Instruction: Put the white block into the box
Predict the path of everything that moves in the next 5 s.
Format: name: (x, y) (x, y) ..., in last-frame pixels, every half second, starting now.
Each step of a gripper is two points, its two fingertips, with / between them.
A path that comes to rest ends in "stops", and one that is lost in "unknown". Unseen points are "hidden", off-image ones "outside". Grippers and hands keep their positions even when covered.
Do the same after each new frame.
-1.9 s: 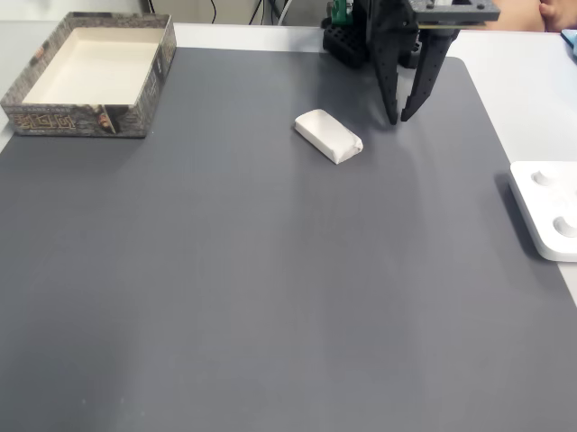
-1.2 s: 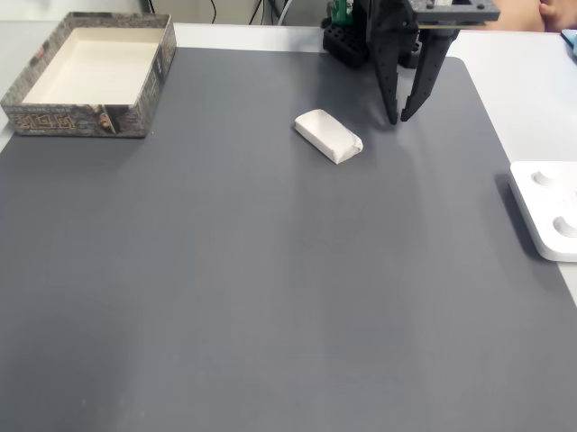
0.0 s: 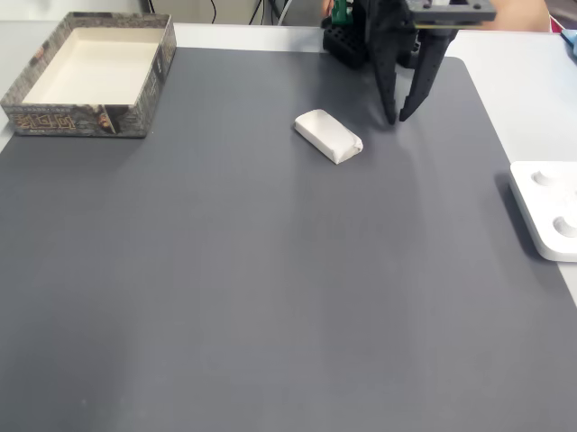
black robot gripper: (391, 124)/(401, 121) (368, 97)/(378, 95) (348, 81)/(358, 78) (329, 101)/(339, 98) (317, 114)/(327, 111) (310, 116)/(319, 111) (311, 116)/(325, 109) (313, 118)/(342, 99) (313, 123)/(354, 98) (308, 131)/(356, 108) (306, 137)/(353, 116)

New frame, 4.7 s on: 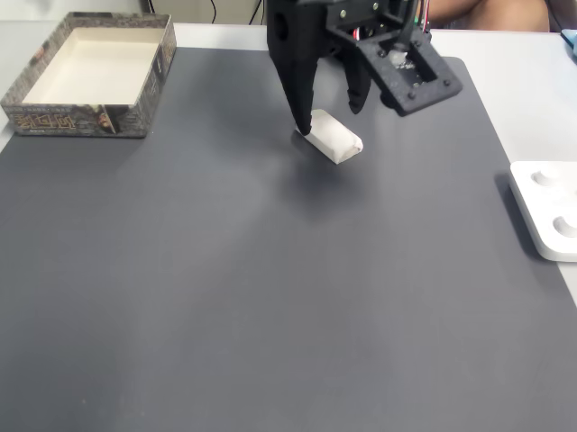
white block: (328, 136) (328, 136) (328, 136) (328, 136) (328, 136) (330, 135) (330, 117) (297, 68) (200, 19) (117, 17) (93, 49)
black robot gripper: (305, 135)/(355, 113) (306, 138)/(352, 117) (308, 142)/(349, 121) (309, 145)/(346, 124) (309, 145)/(342, 128) (311, 142)/(341, 126) (310, 125)/(340, 107) (272, 73)/(309, 60) (179, 21)/(224, 19) (100, 14)/(144, 22) (76, 42)/(116, 54)

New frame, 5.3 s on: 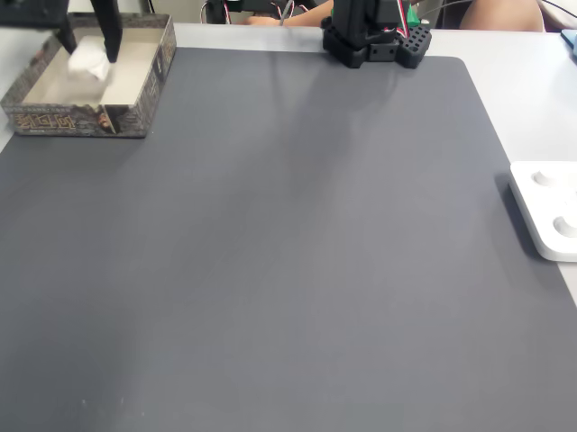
white block: (89, 59) (88, 78) (87, 80) (88, 82) (90, 84) stops
black robot gripper: (73, 53)/(113, 62) (72, 73)/(110, 81) (70, 76)/(109, 83) outside outside outside outside (408, 38)/(419, 34) (410, 67)/(421, 63) (409, 94)/(419, 90) (405, 107)/(414, 103)

